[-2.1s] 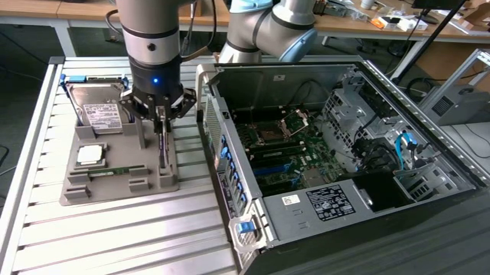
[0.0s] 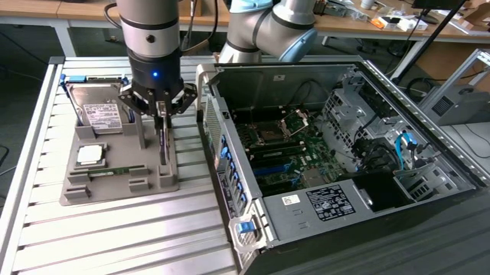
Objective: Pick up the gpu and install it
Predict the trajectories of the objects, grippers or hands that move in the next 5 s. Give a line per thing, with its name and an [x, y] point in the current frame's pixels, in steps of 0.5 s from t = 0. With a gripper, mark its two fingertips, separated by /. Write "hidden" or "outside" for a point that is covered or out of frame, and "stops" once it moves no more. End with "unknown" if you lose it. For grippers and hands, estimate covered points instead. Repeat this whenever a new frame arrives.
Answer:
graphics card: [163, 131] [163, 129] [163, 128] [163, 126] [163, 124] [162, 122] [162, 120] [162, 119] [162, 117] stops
gripper: [167, 124]/[158, 124] [167, 123]/[158, 123] [167, 121]/[158, 122] [167, 120]/[158, 120] [166, 118]/[157, 119] [166, 115]/[157, 115] [166, 112]/[157, 112] [166, 110]/[157, 111] [166, 109]/[157, 109] stops

